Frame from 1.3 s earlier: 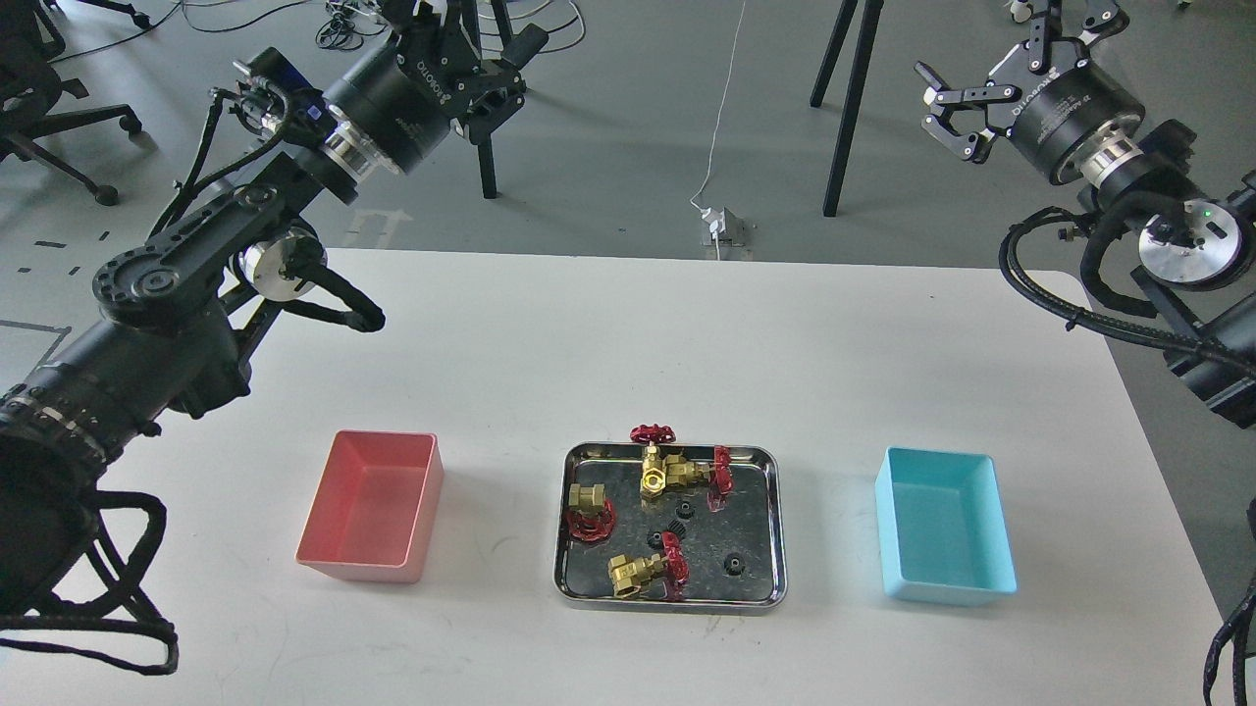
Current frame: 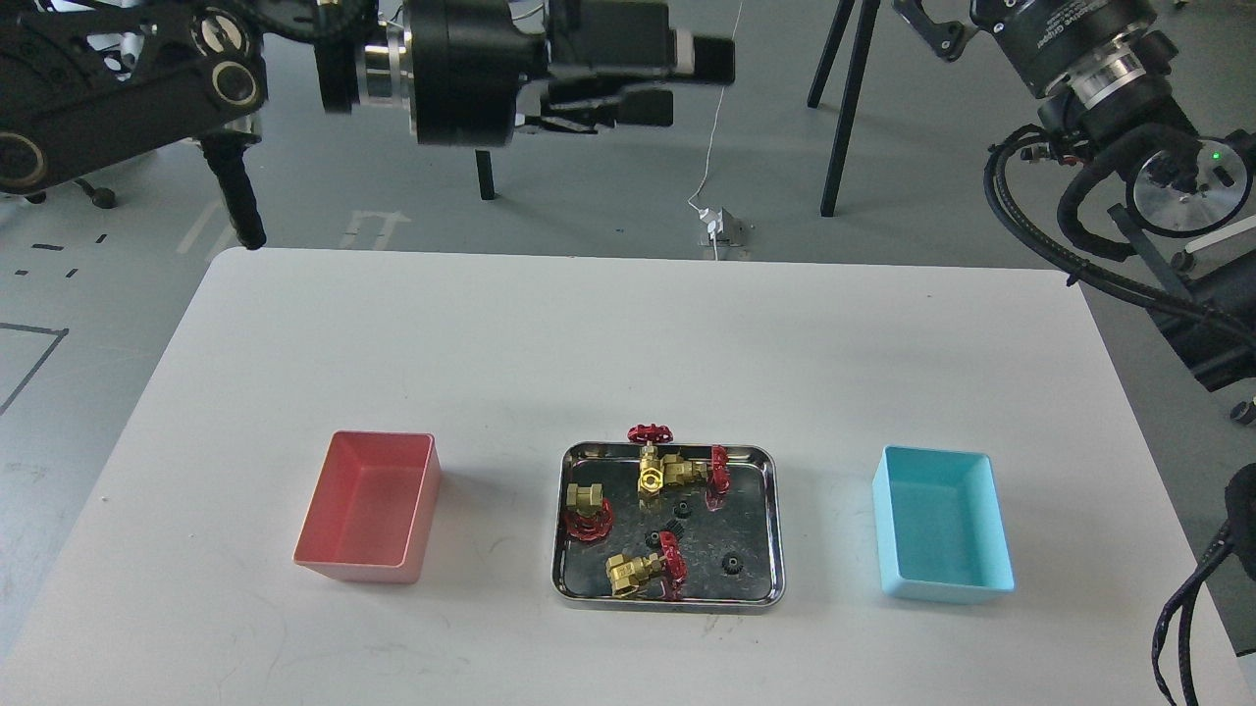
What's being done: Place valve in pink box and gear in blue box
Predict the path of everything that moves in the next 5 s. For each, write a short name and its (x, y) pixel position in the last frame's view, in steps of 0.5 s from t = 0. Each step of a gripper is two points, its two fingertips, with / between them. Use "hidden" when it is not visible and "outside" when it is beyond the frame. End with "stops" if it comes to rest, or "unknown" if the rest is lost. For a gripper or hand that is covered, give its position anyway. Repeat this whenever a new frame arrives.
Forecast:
brass valve with red handwheel: (587, 514) (587, 514) (587, 514) (587, 514) (587, 514) (590, 496) (531, 414) (446, 425) (373, 480) (386, 498) (387, 498)
robot's left gripper: (713, 69)/(658, 111) (552, 473)/(526, 406) (574, 512)/(549, 451) (588, 521)/(568, 472) (588, 516)/(577, 488) (593, 491)/(591, 485) (539, 378)/(537, 374) (373, 420)/(370, 415) (359, 471)/(356, 466) (382, 494)/(365, 467) (399, 375)/(367, 347)

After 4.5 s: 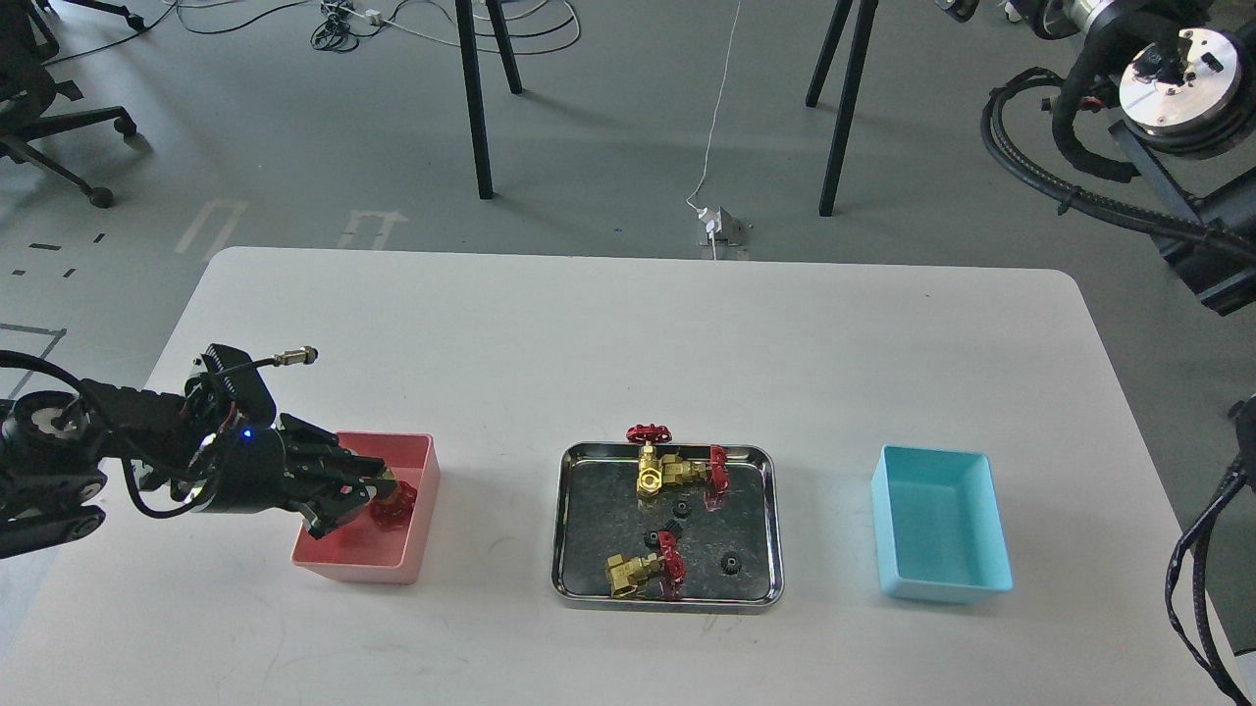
small black gear: (730, 563) (730, 563) (730, 563) (730, 563) hidden hidden hidden hidden (791, 453) (903, 489) (919, 530)
robot's left gripper: (383, 495)/(364, 465) (398, 327)/(363, 305) outside outside outside outside outside outside outside outside outside
robot's right gripper: outside outside (755, 60)/(798, 127) (734, 488)/(775, 445) (730, 560)/(752, 526) (718, 580)/(738, 547) (717, 583)/(736, 551) (723, 567)/(724, 565) (749, 481)/(749, 481) (936, 504)/(971, 490) (877, 427)/(946, 416)

